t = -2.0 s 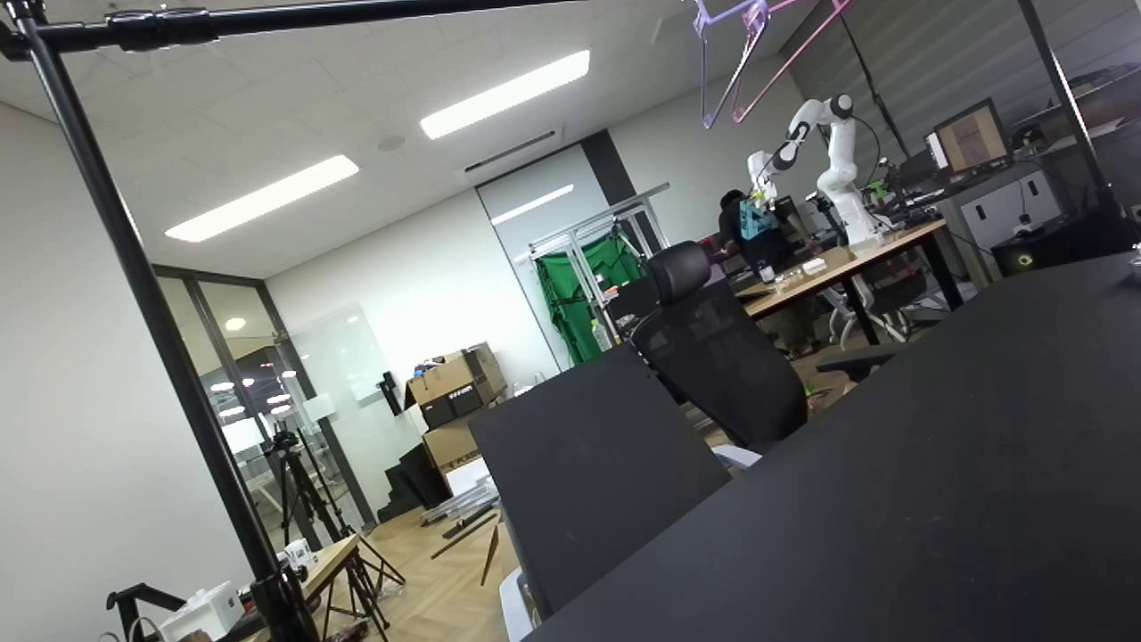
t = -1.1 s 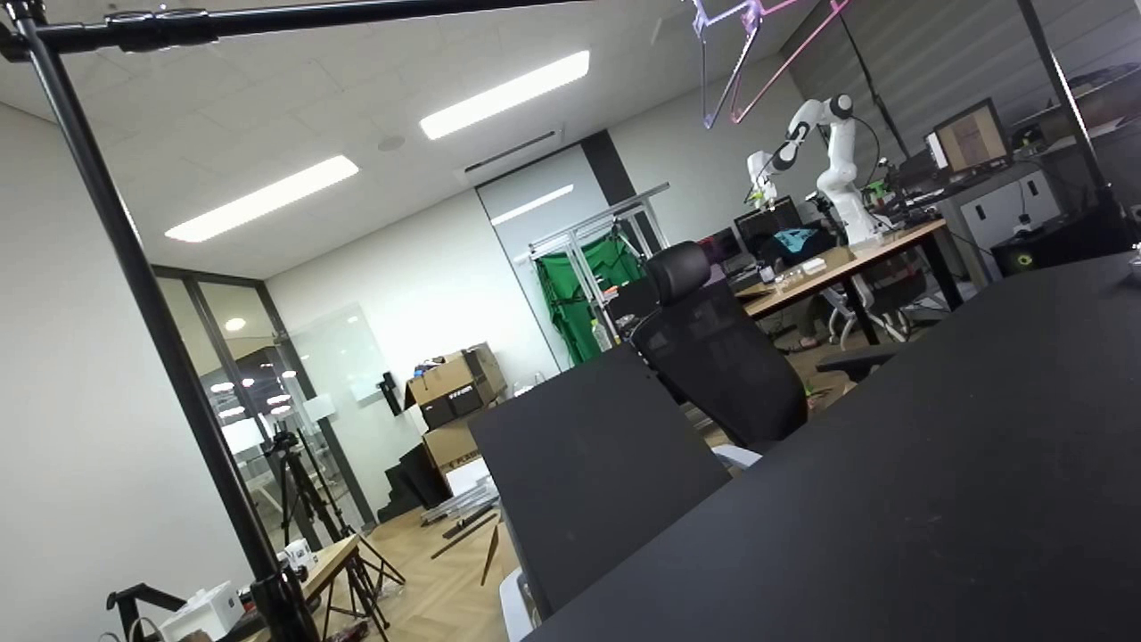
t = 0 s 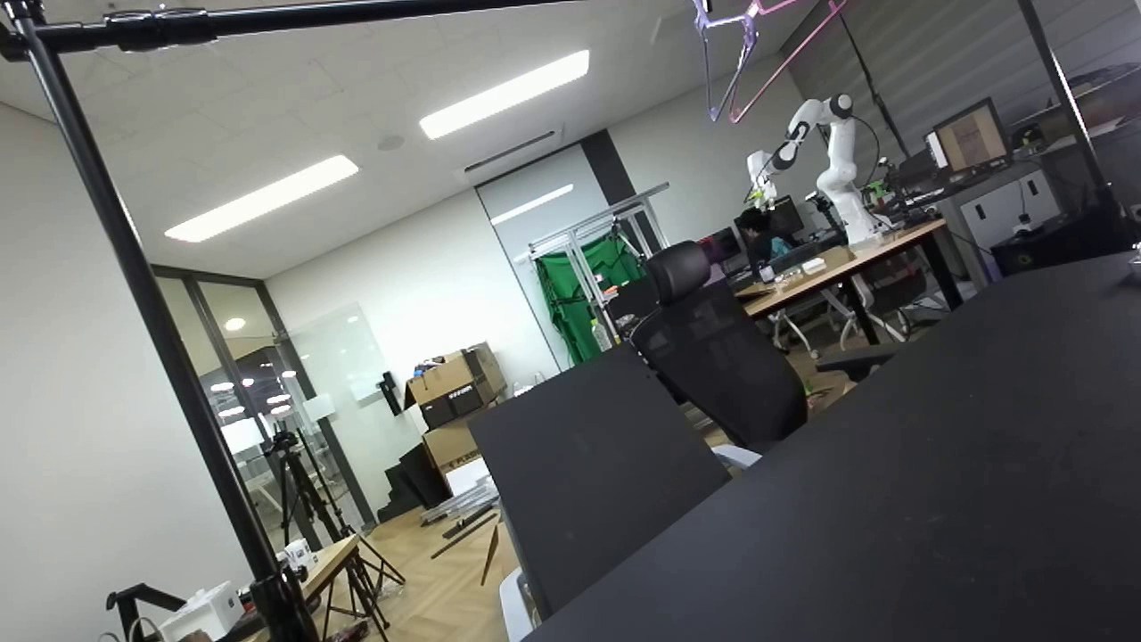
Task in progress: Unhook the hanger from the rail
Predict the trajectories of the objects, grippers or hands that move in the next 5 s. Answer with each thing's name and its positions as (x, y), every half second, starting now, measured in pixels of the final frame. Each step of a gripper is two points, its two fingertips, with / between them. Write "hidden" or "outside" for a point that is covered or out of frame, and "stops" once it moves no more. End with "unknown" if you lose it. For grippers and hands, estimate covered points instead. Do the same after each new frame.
purple plastic hanger: (722, 39) (720, 39) (722, 39) (703, 42) (679, 41) (660, 42) (655, 35) (650, 15) (698, 23) (793, 58) (947, 149)
gripper: outside/(711, 8) outside/(679, 10) (728, 23)/(692, 38) (705, 38)/(698, 41) (683, 32)/(679, 34) (662, 35)/(657, 37) (654, 28)/(650, 30) outside outside (739, 32)/(733, 36) (902, 130)/(896, 135)

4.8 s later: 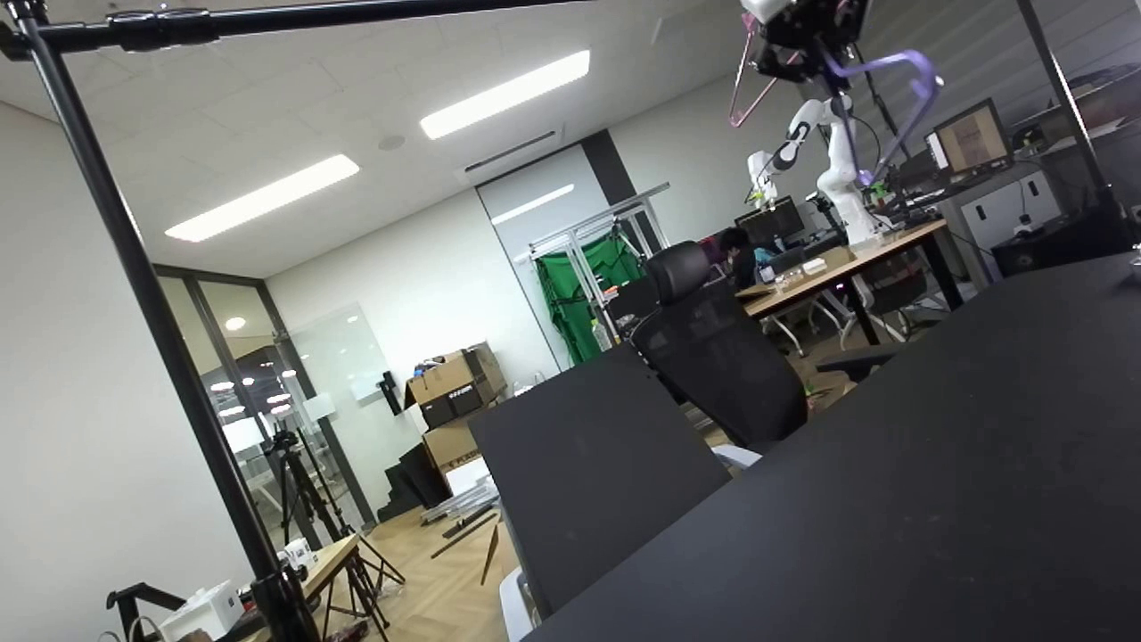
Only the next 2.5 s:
purple plastic hanger: (881, 98) (1038, 223) (1077, 307) (1104, 354) (1085, 371) (1070, 410)
gripper: (836, 87)/(830, 92) (979, 198)/(973, 203) (1047, 288)/(1041, 292) (1065, 323)/(1058, 327) (1033, 292)/(992, 325) (982, 188)/(909, 247)

